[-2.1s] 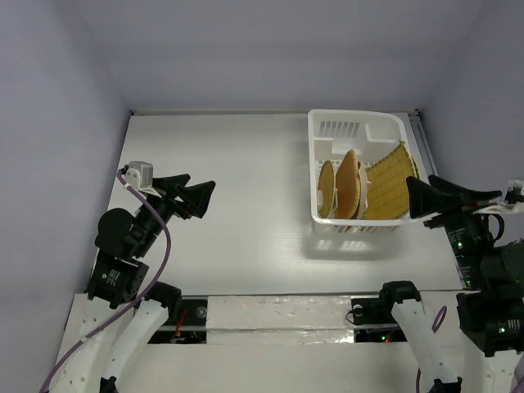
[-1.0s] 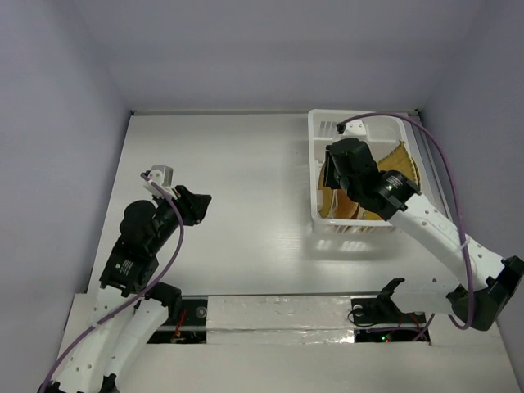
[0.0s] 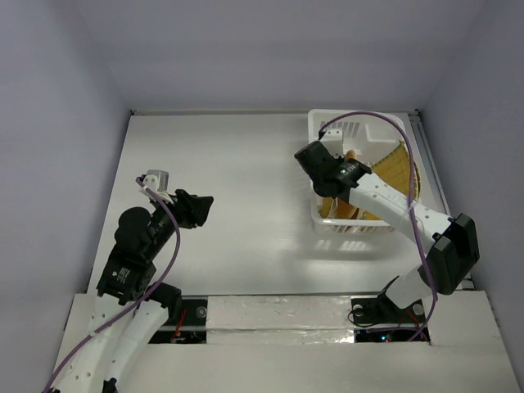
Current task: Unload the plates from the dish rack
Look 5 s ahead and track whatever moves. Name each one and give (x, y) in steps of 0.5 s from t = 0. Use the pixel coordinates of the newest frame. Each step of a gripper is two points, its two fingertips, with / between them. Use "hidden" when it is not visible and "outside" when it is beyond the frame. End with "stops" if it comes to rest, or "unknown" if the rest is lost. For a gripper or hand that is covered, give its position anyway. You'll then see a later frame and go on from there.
small round bamboo plate: (326, 189) (326, 188) (334, 176) (332, 141) (247, 157) (217, 179) (215, 185) stops
right gripper: (321, 185)/(331, 185) (323, 184)/(328, 184) (327, 173)/(332, 173) (329, 146)/(334, 146) (261, 156)/(263, 159) (232, 172)/(234, 175) (231, 181)/(234, 185) (258, 186)/(264, 190) (313, 186)/(320, 187) (345, 212)/(355, 210) (341, 211)/(353, 211)

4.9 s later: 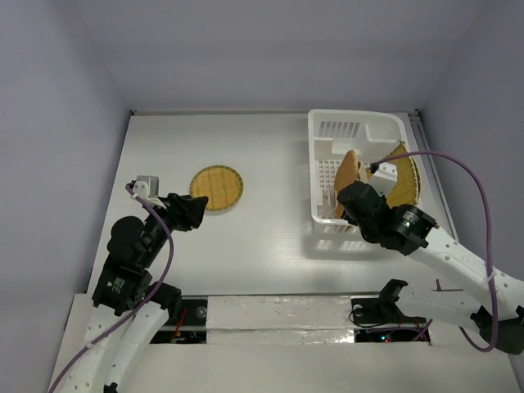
orange rounded-square woven plate: (347, 185) (347, 185) (342, 184) (344, 182) (350, 169) (364, 147) (305, 129) (226, 160) (211, 170) (211, 178) (211, 183)
right gripper: (342, 212)/(354, 211) (338, 209)/(350, 209) (337, 204)/(343, 205) (338, 202)/(344, 203) (346, 194)/(352, 195) (366, 183)/(370, 186) (320, 151)/(323, 157) (242, 171)/(246, 174) (226, 179)/(231, 183) (226, 189)/(230, 192) (224, 190)/(234, 198)

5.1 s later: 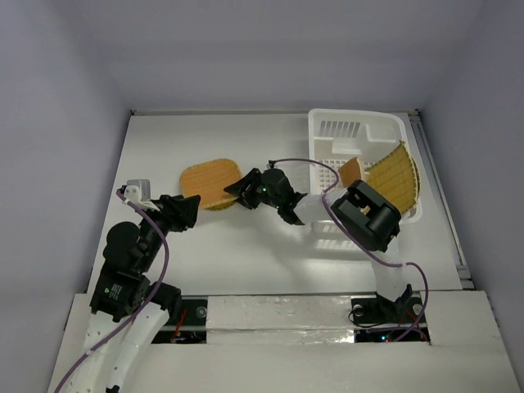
orange fan-shaped woven plate: (354, 188) (354, 188) (354, 188) (354, 188) (354, 188) (354, 188) (355, 186) (358, 182) (335, 166) (252, 154) (219, 178)
right gripper: (224, 190)/(235, 199) (226, 192)/(246, 205) (244, 195)/(258, 204) (299, 188)/(305, 192) (343, 182)/(352, 183) (346, 182)/(356, 182) (349, 179)/(355, 179) (351, 173)/(357, 173) (336, 159)/(341, 160) (276, 152)/(279, 156) (240, 177)/(244, 180)

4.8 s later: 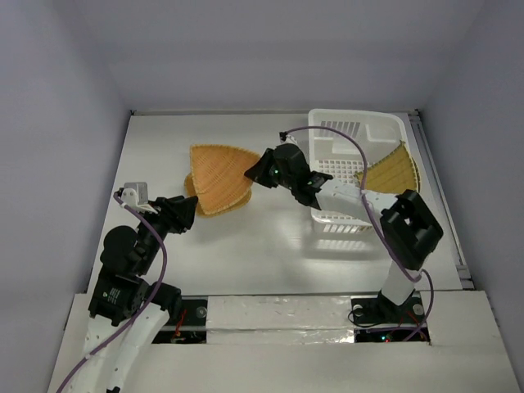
orange fan-shaped woven plate: (223, 176) (215, 181) (217, 185) stops
right gripper: (244, 174)/(248, 177) (234, 180)/(240, 184) (227, 181)/(246, 192) (228, 184)/(247, 191) (243, 188)/(257, 190) (327, 175)/(335, 179) (397, 178)/(405, 184) (392, 195)/(401, 203) (397, 196)/(406, 204) (393, 197)/(401, 205) (388, 197)/(399, 205)

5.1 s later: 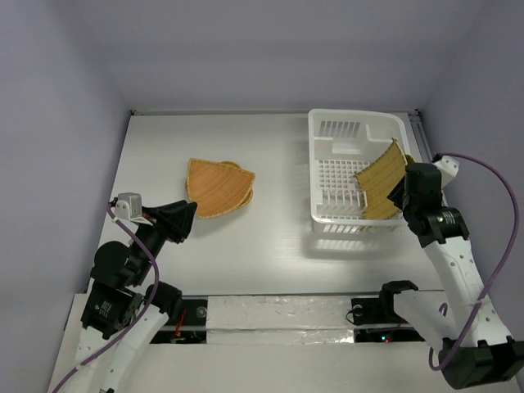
yellow square bamboo plate: (384, 182) (382, 181) (388, 175) (379, 154) (287, 144) (225, 156) (211, 167) (215, 178) (217, 183) stops
left gripper: (187, 201)/(197, 204) (187, 201)/(197, 204) (187, 201)/(198, 204) (187, 201)/(198, 203) (184, 199)/(196, 202) (178, 199)/(190, 201) stops
right gripper: (387, 197)/(398, 205) (389, 195)/(396, 201) (394, 190)/(399, 194) (388, 176)/(392, 180) (315, 154)/(319, 159) (257, 160)/(261, 164) (241, 172)/(245, 175) (242, 180)/(250, 187) (238, 181)/(257, 196) (241, 191)/(256, 197) (255, 191)/(270, 195)

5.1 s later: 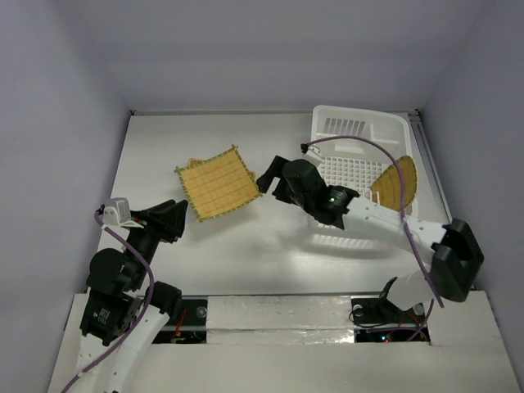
yellow scoop-shaped bamboo plate: (395, 187) (395, 187) (395, 187) (395, 187) (395, 186) (398, 180) (404, 156) (314, 155) (240, 169) (216, 175) (217, 180)
left gripper: (174, 200)/(187, 201) (178, 201)/(190, 204) (181, 205)/(193, 209) (180, 207)/(193, 212) (180, 207)/(192, 212) (180, 207)/(192, 212) (180, 207)/(192, 212) (179, 205)/(192, 209) (178, 202)/(191, 204) stops
right gripper: (259, 190)/(273, 194) (383, 183)/(395, 185) (393, 179)/(407, 181) (398, 176)/(411, 177) (402, 174)/(409, 175) (405, 167)/(411, 169) (411, 148)/(417, 150) (337, 146)/(341, 150) (267, 155)/(270, 158) (245, 163)/(250, 167) (246, 172)/(251, 176)

